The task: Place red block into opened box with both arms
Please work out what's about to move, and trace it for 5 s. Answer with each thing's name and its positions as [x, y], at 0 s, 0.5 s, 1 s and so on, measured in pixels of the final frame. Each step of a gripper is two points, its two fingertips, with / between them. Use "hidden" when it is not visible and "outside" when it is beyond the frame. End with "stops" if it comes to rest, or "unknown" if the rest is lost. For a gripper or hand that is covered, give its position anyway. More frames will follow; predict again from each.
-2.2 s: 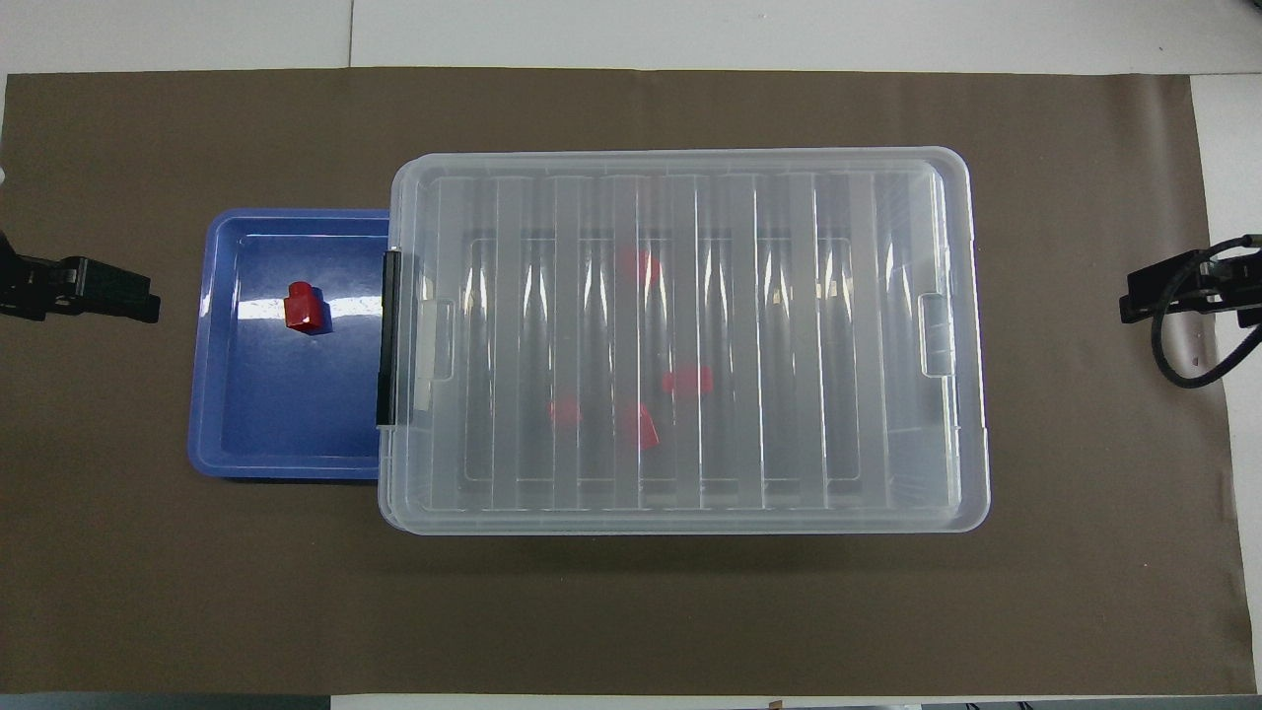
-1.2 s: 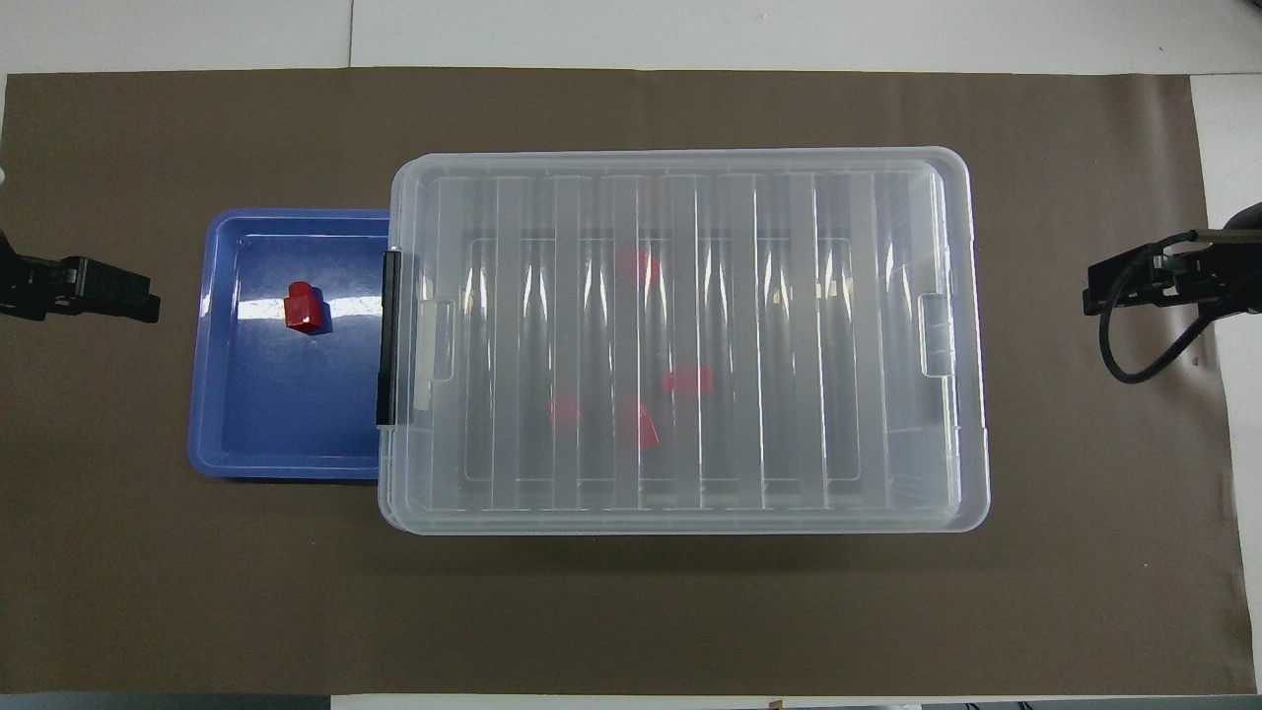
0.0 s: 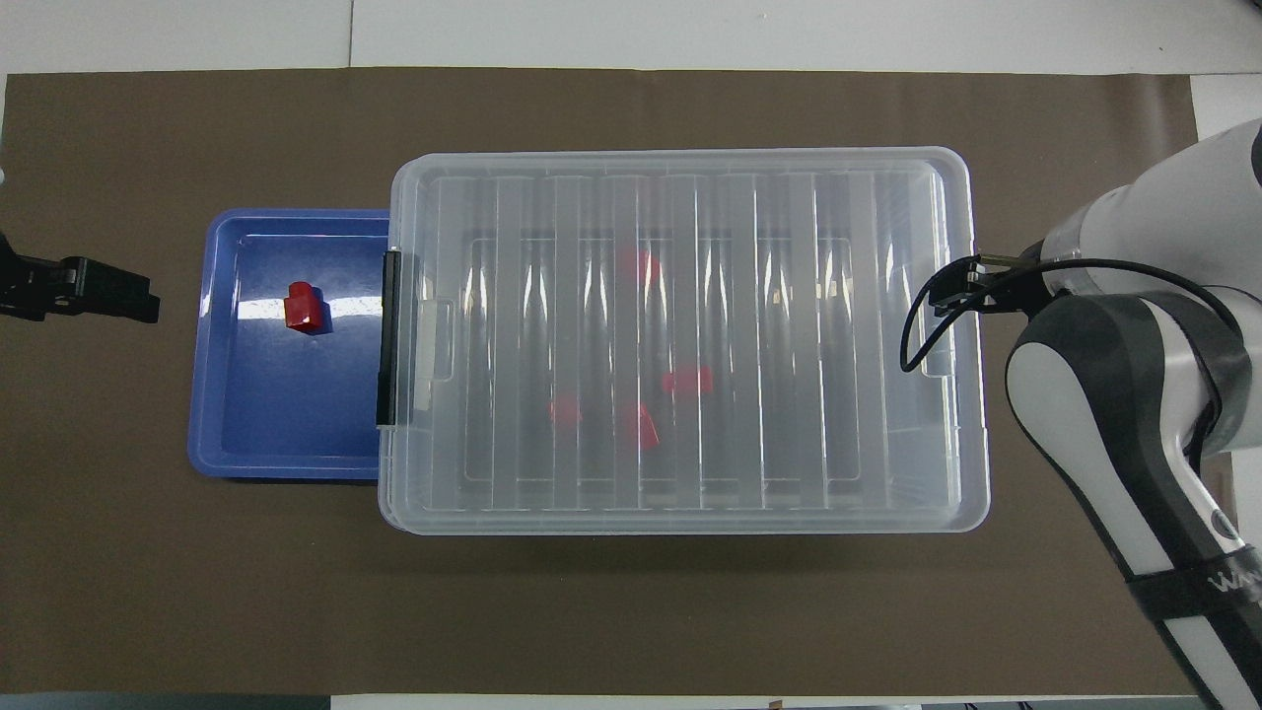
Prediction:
clear plastic lid: [686, 341] [686, 341] [709, 341] [751, 341] [795, 342] [825, 345] [851, 345] [873, 345] [885, 345] stops
red block: [304, 308] [304, 308] [304, 308] [304, 308] [304, 308] [304, 308] [283, 284] [241, 262] [299, 258] hidden hidden
robot's left gripper: [140, 306]/[34, 306] [149, 291]/[47, 293] [260, 308]/[178, 308] [320, 299]/[248, 305] [336, 301]/[268, 309] [318, 308]/[280, 314] [304, 295]/[279, 299] [241, 267]/[211, 271] [304, 268]/[271, 269] [441, 299]/[408, 300] [517, 304]/[488, 304]
robot's right gripper: [1031, 318]/[946, 305] [1044, 324]/[960, 313] [1064, 323]/[980, 314] [1103, 316]/[1019, 312] [1150, 315]/[1066, 314] [1180, 317]/[1096, 319] [1203, 318]/[1119, 323] [1226, 320]/[1142, 327] [1241, 323]/[1157, 331] [1248, 305]/[1160, 315] [1209, 310]/[1108, 312]

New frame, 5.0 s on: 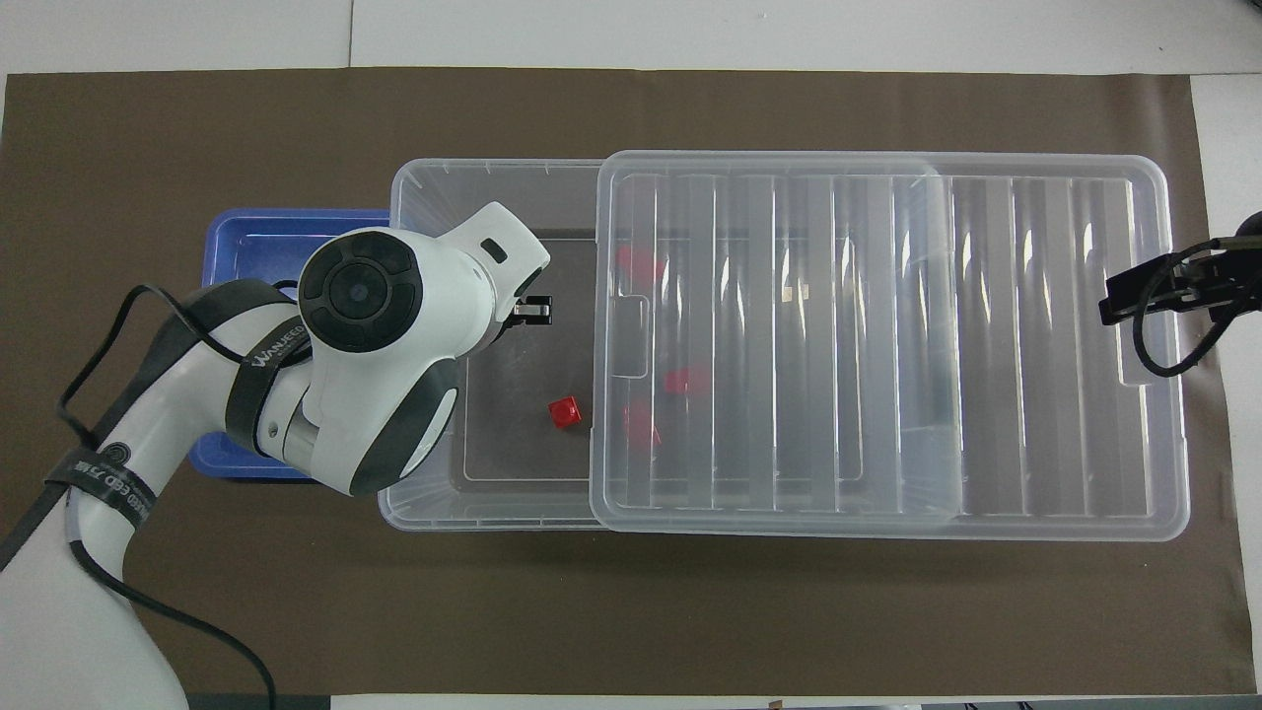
clear plastic lid: [887, 345] [887, 345] [887, 345] [887, 345] [887, 345] [887, 345] [887, 345] [887, 345] [887, 345] [873, 344] [841, 341]
robot's left gripper: [516, 304]/[487, 304] [540, 309]/[515, 308] [546, 308]/[521, 307] [547, 301]/[515, 301] [542, 298]/[467, 298] [489, 318]/[402, 321] [357, 294]/[265, 298] [242, 282]/[145, 281] [162, 282]/[56, 279] [146, 296]/[41, 296] [149, 302]/[45, 302]
robot's right gripper: [1212, 308]/[1110, 311] [1198, 326]/[1088, 321] [1214, 321]/[1109, 312] [1242, 321]/[1137, 315] [1237, 320]/[1133, 315] [1229, 319]/[1125, 315] [1239, 312]/[1179, 314] [1228, 325]/[1227, 325] [1191, 335]/[1190, 335] [1173, 331]/[1172, 331] [1142, 326]/[1141, 326]

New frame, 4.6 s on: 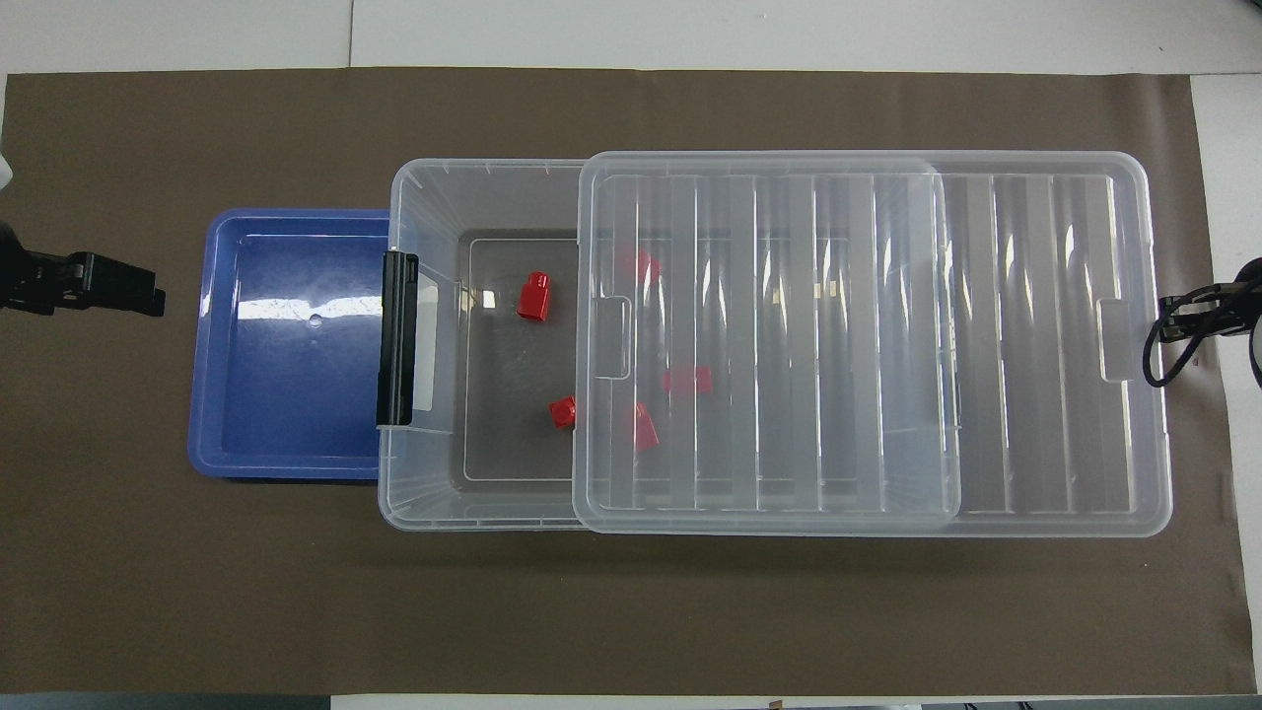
clear plastic lid: [868, 343] [831, 341] [793, 339] [756, 340] [731, 341] [713, 341] [693, 341] [684, 342] [679, 343] [668, 343] [668, 343]
robot's right gripper: [1163, 329]/[1162, 329] [1128, 324]/[1127, 324] [1091, 319]/[1090, 319] [1047, 319]/[1046, 319] [1019, 323]/[1018, 322] [1011, 323]/[1010, 323] [990, 325]/[989, 325] [985, 326]/[984, 326] [979, 329]/[978, 328] [1052, 326]/[1051, 325] [1134, 333]/[1065, 324]

